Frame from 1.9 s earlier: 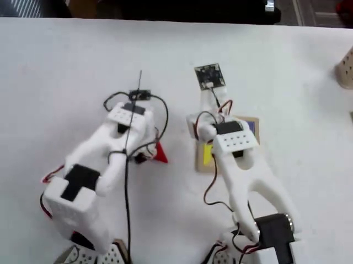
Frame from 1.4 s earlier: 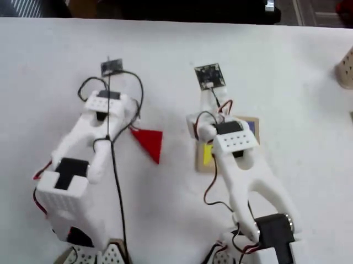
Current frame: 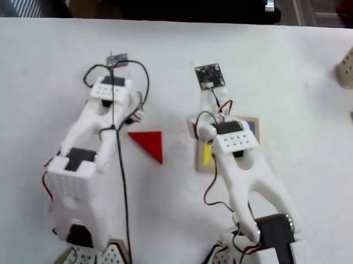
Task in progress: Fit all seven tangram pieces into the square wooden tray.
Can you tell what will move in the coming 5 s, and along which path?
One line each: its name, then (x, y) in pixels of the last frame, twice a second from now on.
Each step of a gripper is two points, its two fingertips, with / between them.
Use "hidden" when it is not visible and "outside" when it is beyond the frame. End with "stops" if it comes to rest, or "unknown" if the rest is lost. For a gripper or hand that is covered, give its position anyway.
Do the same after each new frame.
red triangle tangram piece: (151, 142) (151, 142) (151, 142) (151, 142) (154, 138) (156, 137) (157, 137) stops
left gripper: (126, 119)/(130, 119) (125, 122)/(129, 122) (129, 133)/(132, 134) (136, 141)/(140, 142) (138, 128)/(142, 128) (140, 118)/(144, 118) (148, 125)/(152, 125) (149, 127)/(153, 127) (151, 129)/(171, 132) (150, 133)/(177, 135) (148, 135)/(181, 134)

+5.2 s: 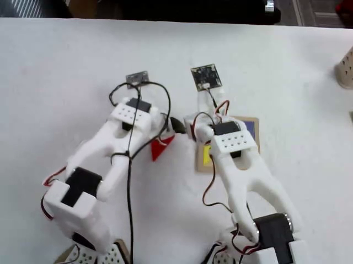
red triangle tangram piece: (159, 137) (159, 137) (157, 131) (155, 127) (154, 125) (154, 124) (161, 126) (163, 127) (163, 127) (163, 127) (165, 122)
left gripper: (148, 135)/(185, 133) (148, 142)/(183, 139) (147, 139)/(171, 136) (144, 131)/(166, 131) (141, 123)/(166, 121) (141, 121)/(167, 117) (151, 122)/(176, 121) (154, 123)/(180, 122) (155, 124)/(183, 122) (155, 127)/(180, 129) (156, 125)/(178, 128)

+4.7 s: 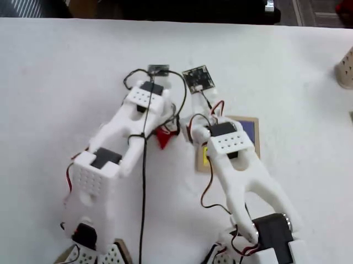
red triangle tangram piece: (163, 127) (167, 119) (168, 118) (168, 118) (168, 118) (168, 118) (165, 119) (162, 122) (158, 125) (155, 129) (150, 133)
left gripper: (154, 129)/(178, 134) (157, 122)/(179, 124) (156, 113)/(180, 114) (157, 105)/(182, 106) (146, 105)/(169, 106) (130, 107)/(148, 107) (124, 109)/(140, 109) (120, 110)/(134, 111) (112, 112)/(125, 112) (106, 110)/(119, 110) (101, 109)/(114, 108)
right gripper: (209, 137)/(204, 139) (209, 137)/(204, 139) (209, 137)/(204, 139) (209, 137)/(204, 139) (209, 136)/(203, 138) (209, 135)/(203, 136) (203, 131)/(197, 132) (195, 127)/(190, 128) (187, 127)/(181, 129) (183, 126)/(178, 128) (177, 129)/(172, 132)

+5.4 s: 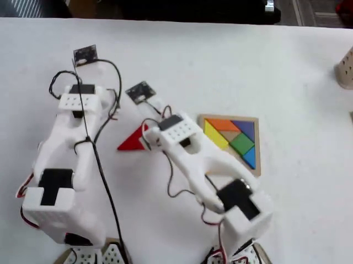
left gripper: (101, 109)/(114, 108) (108, 107)/(121, 117) (121, 114)/(145, 131) (123, 117)/(149, 143) (126, 123)/(149, 156) (129, 123)/(150, 154) (130, 121)/(154, 146) (129, 122)/(156, 144) (127, 123)/(156, 144) (125, 124)/(157, 143) (125, 127)/(157, 141)
right gripper: (164, 142)/(160, 145) (205, 144)/(200, 146) (236, 142)/(231, 143) (242, 148)/(237, 149) (242, 147)/(237, 148) (242, 148)/(236, 149) stops

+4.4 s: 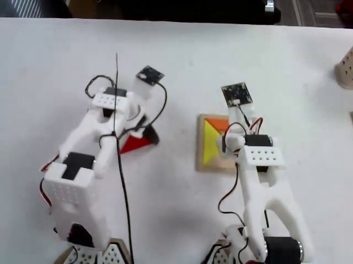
red triangle tangram piece: (138, 136) (138, 136) (136, 135) (136, 135) (136, 135) (135, 136) (134, 136) (125, 148) (118, 157) (115, 154) (113, 151)
left gripper: (125, 124)/(157, 144) (125, 127)/(157, 142) (125, 128)/(152, 139) (125, 129)/(154, 142) (125, 129)/(152, 144) (124, 129)/(146, 141) (124, 129)/(144, 140) (118, 137)/(137, 148) (115, 142)/(132, 151) (114, 138)/(127, 145) (114, 135)/(124, 141)

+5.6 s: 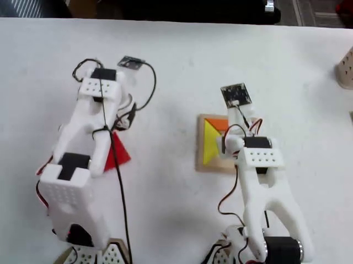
red triangle tangram piece: (115, 156) (115, 156) (115, 156) (115, 156) (115, 156) (115, 156) (115, 156) (114, 155) (113, 150) (113, 139) (113, 129)
left gripper: (114, 125)/(121, 129) (111, 126)/(119, 130) (110, 125)/(129, 136) (106, 140)/(142, 156) (99, 147)/(131, 168) (103, 147)/(137, 162) (103, 152)/(136, 165) (103, 152)/(124, 163) (103, 151)/(119, 162) (104, 150)/(114, 157) (104, 147)/(111, 152)

